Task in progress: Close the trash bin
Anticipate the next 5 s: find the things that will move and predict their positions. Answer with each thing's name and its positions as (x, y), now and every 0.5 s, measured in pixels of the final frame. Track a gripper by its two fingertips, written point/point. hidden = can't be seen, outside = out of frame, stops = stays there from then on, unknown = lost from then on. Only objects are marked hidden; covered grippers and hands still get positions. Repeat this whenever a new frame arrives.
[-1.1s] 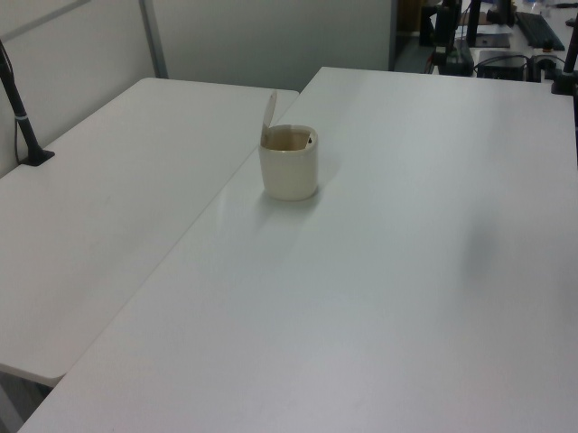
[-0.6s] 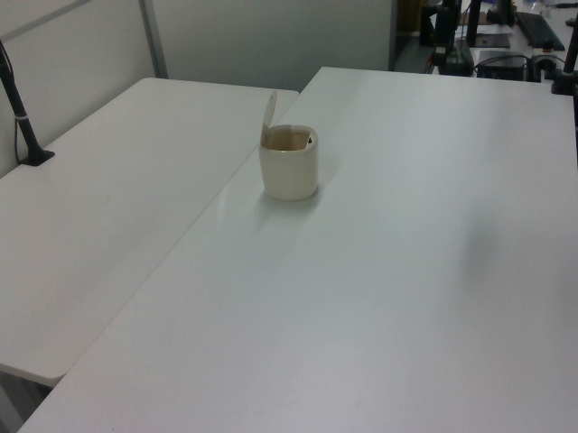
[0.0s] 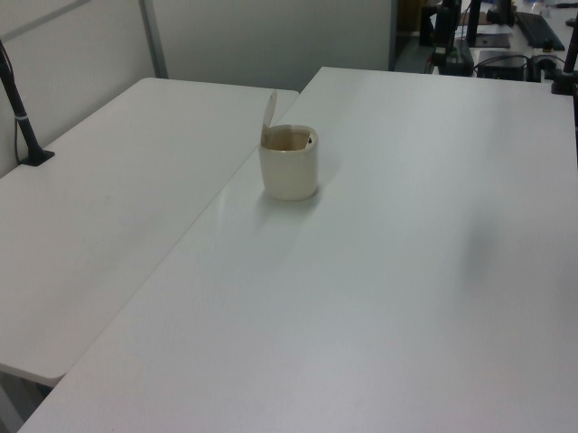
gripper: (447, 52)/(439, 66) (447, 51)/(440, 65) (432, 51)/(426, 65) (373, 59)/(364, 65) (330, 60)/(329, 60) (296, 59)/(296, 59) (276, 67)/(276, 67) (265, 85)/(265, 85) (262, 95)/(262, 95) (266, 92)/(266, 92) (278, 100)/(277, 100)

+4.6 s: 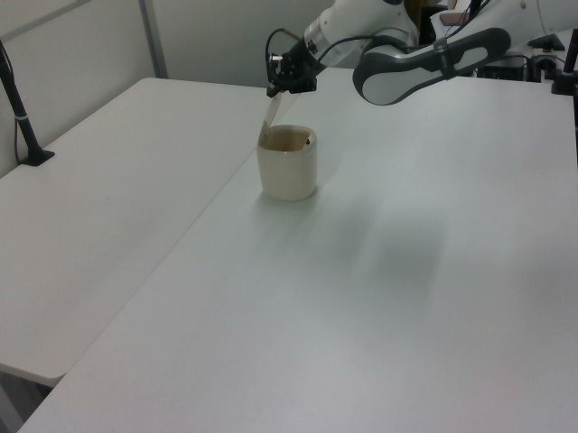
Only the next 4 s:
cream trash bin lid: (270, 117) (277, 125) (283, 132) (286, 138) stops
gripper: (269, 94)/(269, 93) (281, 107)/(281, 107) (289, 126)/(288, 126) (295, 136)/(295, 136) (299, 138)/(299, 138) (304, 133)/(303, 133) (339, 101)/(321, 100) (382, 87)/(341, 83) (435, 78)/(396, 84)

